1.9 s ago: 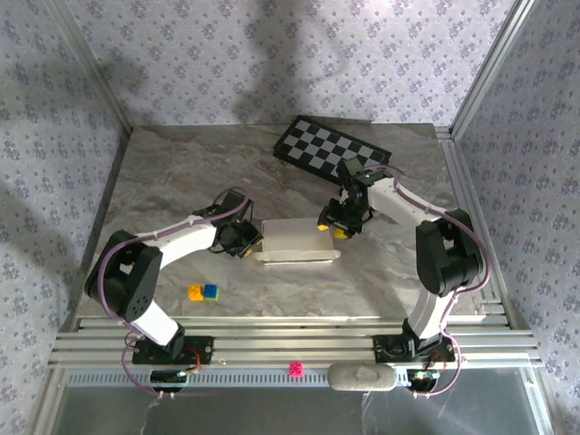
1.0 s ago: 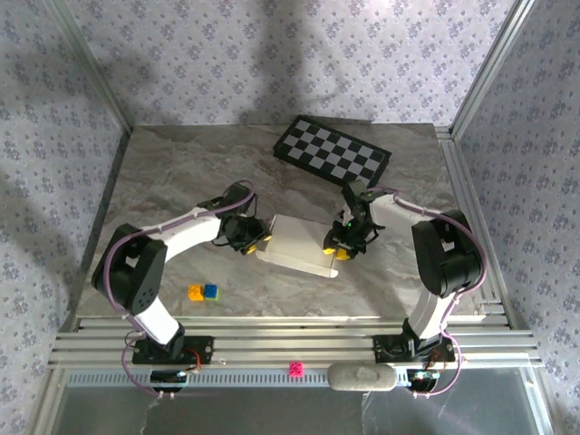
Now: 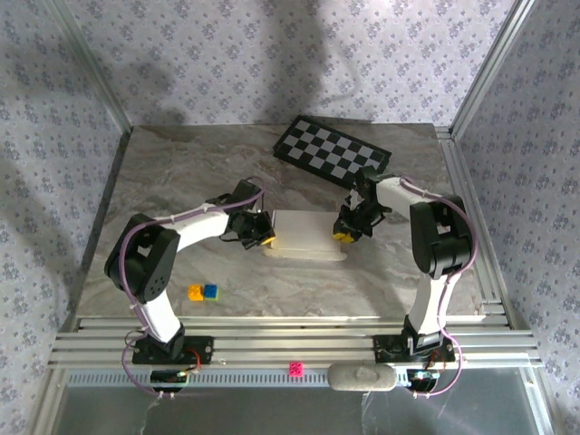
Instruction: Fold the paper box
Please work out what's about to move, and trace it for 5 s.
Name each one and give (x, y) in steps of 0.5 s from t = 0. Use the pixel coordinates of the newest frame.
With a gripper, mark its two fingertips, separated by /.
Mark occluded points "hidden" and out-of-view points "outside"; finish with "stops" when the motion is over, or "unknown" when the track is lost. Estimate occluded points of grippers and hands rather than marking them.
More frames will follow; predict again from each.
white paper box: (304, 236) (308, 229) (304, 218) (307, 216) (307, 213) stops
robot's left gripper: (272, 239)/(272, 239) (275, 241)/(275, 241) (276, 236)/(276, 236) (278, 232)/(278, 232) (278, 230)/(278, 230) (281, 225)/(281, 225) (280, 225)/(280, 225) (277, 227)/(283, 218) (257, 218)/(266, 196) (283, 224)/(285, 201) (290, 219)/(290, 205)
robot's right gripper: (335, 238)/(339, 240) (334, 225)/(349, 235) (335, 219)/(347, 239) (331, 197)/(339, 222) (328, 201)/(337, 225) (326, 194)/(333, 213) (318, 198)/(325, 217) (318, 204)/(322, 215) (325, 201)/(328, 213) stops

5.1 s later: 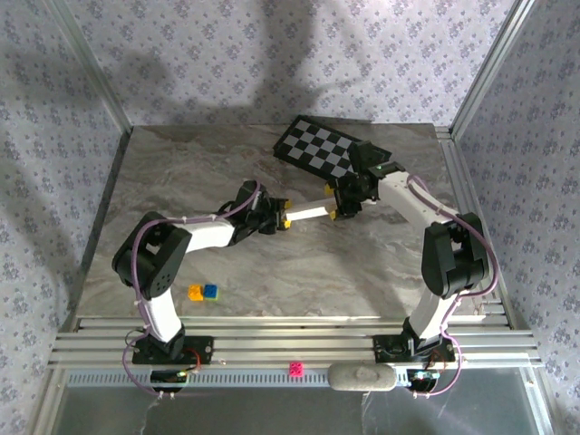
white paper box: (306, 211) (301, 203) (290, 213) (283, 232) (282, 233) (282, 231) (284, 228) stops
robot's left gripper: (290, 219)/(290, 207) (277, 208)/(276, 199) (257, 220)/(257, 211) (254, 236)/(256, 226) (255, 241)/(258, 227) (246, 236)/(253, 216) (225, 202)/(234, 196) (237, 208)/(246, 211) (243, 213)/(251, 218) (245, 211)/(250, 214) (248, 205)/(251, 206)
robot's right gripper: (327, 196)/(331, 214) (329, 168)/(344, 184) (323, 223)/(339, 201) (308, 243)/(312, 216) (301, 242)/(303, 224) (301, 237)/(302, 223) (302, 233)/(303, 221) stops

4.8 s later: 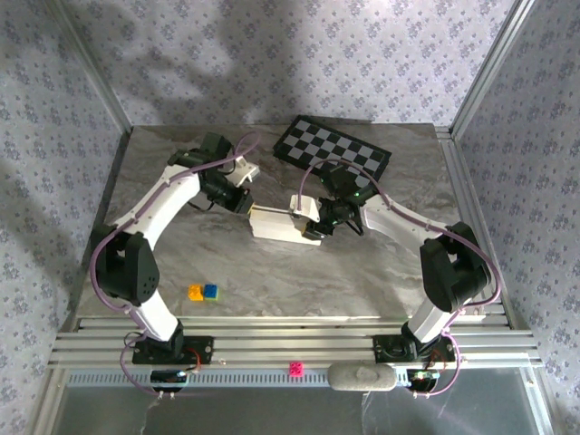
robot's left gripper: (247, 207)/(250, 209) (250, 208)/(252, 208) (251, 209)/(253, 209) (252, 212)/(254, 212) (251, 213)/(254, 213) (246, 208)/(253, 206) (239, 222)/(248, 203) (255, 212)/(259, 188) (263, 213)/(268, 189) (255, 218)/(259, 194) (261, 225)/(264, 201)

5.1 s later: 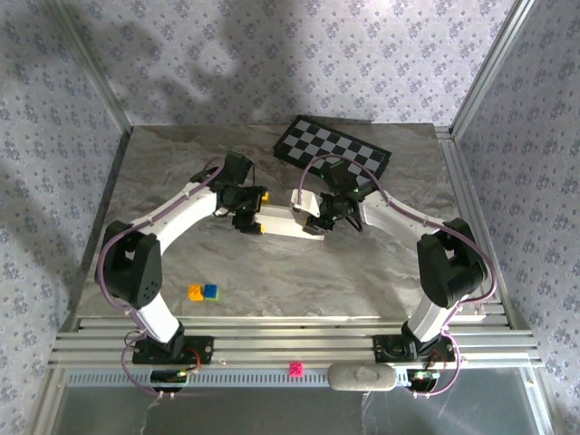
white paper box: (289, 222) (289, 222) (288, 222) (287, 221) (287, 220) (285, 218) (282, 214) (280, 210) stops
robot's left gripper: (263, 228)/(267, 204) (266, 226)/(269, 207) (264, 223)/(267, 206) (264, 223)/(265, 210) (264, 222)/(264, 213) (261, 220)/(262, 212) (259, 217)/(259, 208) (255, 216)/(258, 198) (246, 206)/(248, 192) (236, 195)/(238, 185) (241, 186)/(245, 177)
robot's right gripper: (304, 227)/(306, 216) (303, 227)/(306, 216) (303, 227)/(305, 215) (303, 227)/(305, 216) (302, 227)/(305, 214) (301, 227)/(306, 211) (297, 223)/(302, 204) (299, 218)/(303, 205) stops

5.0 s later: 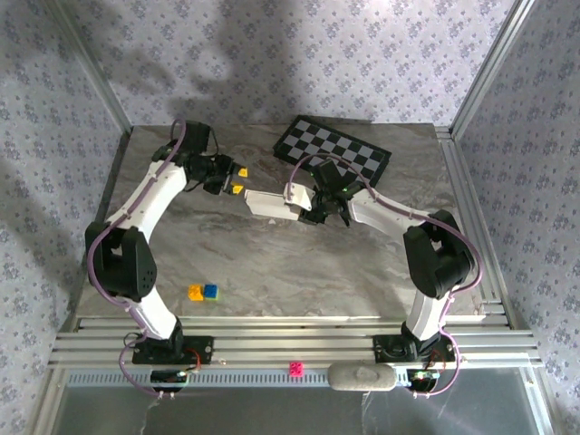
robot's left gripper: (241, 186)/(245, 177) (246, 193)/(249, 185) (247, 195)/(249, 192) (247, 199)/(250, 193) (249, 197)/(251, 192) (245, 198)/(249, 184) (255, 195)/(262, 178) (257, 209)/(264, 193) (259, 209)/(264, 194) stops

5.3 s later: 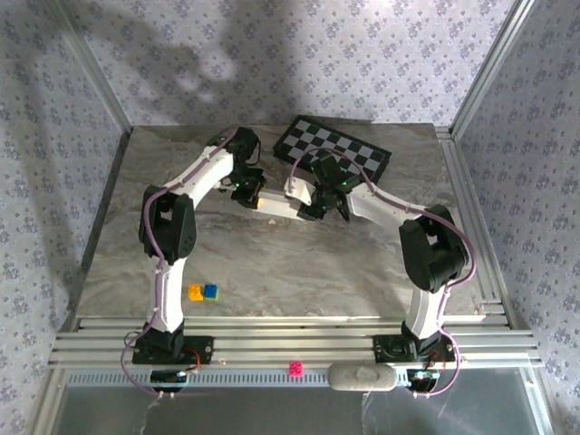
robot's right gripper: (300, 212)/(303, 202) (305, 207)/(314, 192) (326, 211)/(336, 201) (321, 221)/(327, 208) (318, 206)/(321, 198) (319, 200)/(319, 199) (318, 194)/(318, 194) (319, 199)/(319, 199) (319, 196)/(320, 196) (318, 203)/(323, 200) (315, 204)/(322, 199)

